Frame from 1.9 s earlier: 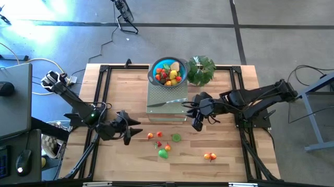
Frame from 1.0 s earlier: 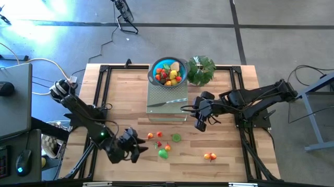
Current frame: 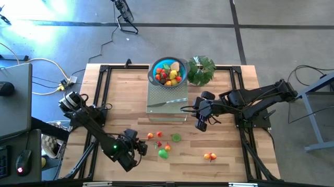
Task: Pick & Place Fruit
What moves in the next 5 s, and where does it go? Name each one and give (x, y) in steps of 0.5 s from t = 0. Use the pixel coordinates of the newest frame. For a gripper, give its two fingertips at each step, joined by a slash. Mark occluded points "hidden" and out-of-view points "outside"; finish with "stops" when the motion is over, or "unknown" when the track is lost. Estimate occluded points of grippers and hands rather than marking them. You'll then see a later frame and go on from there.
robot's left gripper: (139, 139)/(145, 142) (140, 139)/(146, 142) (140, 136)/(146, 139) (139, 136)/(148, 140) (140, 137)/(149, 141) (144, 136)/(153, 140) (147, 132)/(156, 137) (147, 135)/(155, 139) stops

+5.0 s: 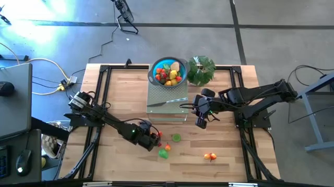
yellow-red cherry: hidden hidden hidden hidden hidden hidden (142, 126) (143, 116) (147, 97) (153, 80) (160, 69)
robot's left gripper: (146, 136)/(153, 139) (145, 137)/(152, 140) (145, 137)/(152, 141) (145, 137)/(149, 140) (144, 137)/(148, 139) (142, 133)/(146, 136) (144, 130)/(146, 133) (145, 118)/(147, 122) (147, 96)/(149, 100) (152, 76)/(154, 79) (160, 64)/(162, 66)
robot's right gripper: (192, 112)/(193, 110) (192, 112)/(193, 110) (192, 112)/(193, 110) (192, 112)/(193, 109) (192, 112)/(193, 109) (192, 112)/(193, 109) (187, 111)/(188, 108) (181, 99)/(183, 97) (178, 89)/(179, 87) (180, 79)/(182, 77) (187, 62)/(189, 61)

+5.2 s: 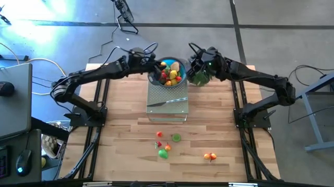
robot's left gripper: (163, 64)/(166, 66) (164, 62)/(167, 65) (162, 60)/(167, 64) (158, 62)/(162, 66) (165, 75)/(166, 77) (157, 87)/(157, 87) (151, 100)/(151, 100) (151, 103)/(151, 103) stops
robot's right gripper: (188, 60)/(190, 58) (191, 56)/(193, 55) (190, 58)/(191, 56) (188, 60)/(190, 58) (181, 70)/(182, 68) (180, 85)/(181, 83) (190, 108)/(191, 106) (203, 126)/(205, 125) (208, 135)/(210, 134) (207, 150)/(207, 150) (210, 154)/(211, 154)

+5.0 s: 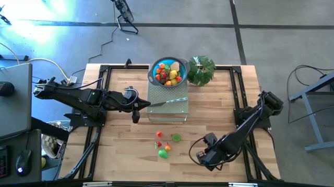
yellow-red cherry: hidden hidden hidden hidden hidden hidden (198, 138) (193, 125) (182, 97) (180, 73) (180, 67)
robot's left gripper: (150, 103)/(150, 103) (150, 104)/(150, 104) (150, 104)/(150, 104) (150, 104)/(150, 104) (150, 104)/(150, 104) (150, 104)/(150, 104) (150, 104)/(150, 104) (150, 104)/(150, 104) (150, 101)/(150, 101) (150, 98)/(150, 98) (149, 93)/(149, 93)
robot's right gripper: (210, 154)/(211, 154) (205, 157)/(211, 151) (206, 159)/(211, 153) (206, 159)/(211, 154) (206, 157)/(209, 154) (205, 157)/(207, 154) (199, 144)/(201, 141) (194, 130)/(196, 127) (181, 99)/(183, 96) (180, 74)/(182, 72) (179, 68)/(182, 66)

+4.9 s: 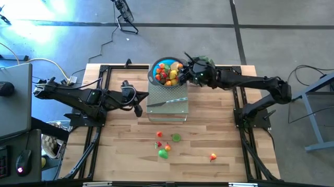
robot's right gripper: (178, 69)/(181, 67) (181, 71)/(184, 69) (180, 73)/(183, 70) (178, 75)/(183, 70) (182, 79)/(184, 76) (184, 97)/(184, 96) (186, 108)/(186, 108) (187, 107)/(187, 106) (187, 107)/(187, 107) (189, 111)/(189, 111) (206, 118)/(206, 118)

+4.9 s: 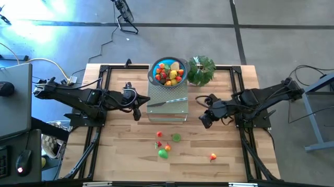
yellow-red cherry: (213, 156) (213, 156) hidden hidden hidden hidden hidden hidden hidden hidden (196, 136)
robot's right gripper: (199, 118)/(199, 118) (213, 121)/(213, 121) (220, 139)/(220, 139) (221, 148)/(225, 147) (212, 156)/(221, 153) (210, 157)/(219, 155) (209, 157)/(218, 154) (209, 158)/(216, 156) (211, 158)/(215, 157) (210, 157)/(214, 156) (198, 145)/(200, 144)

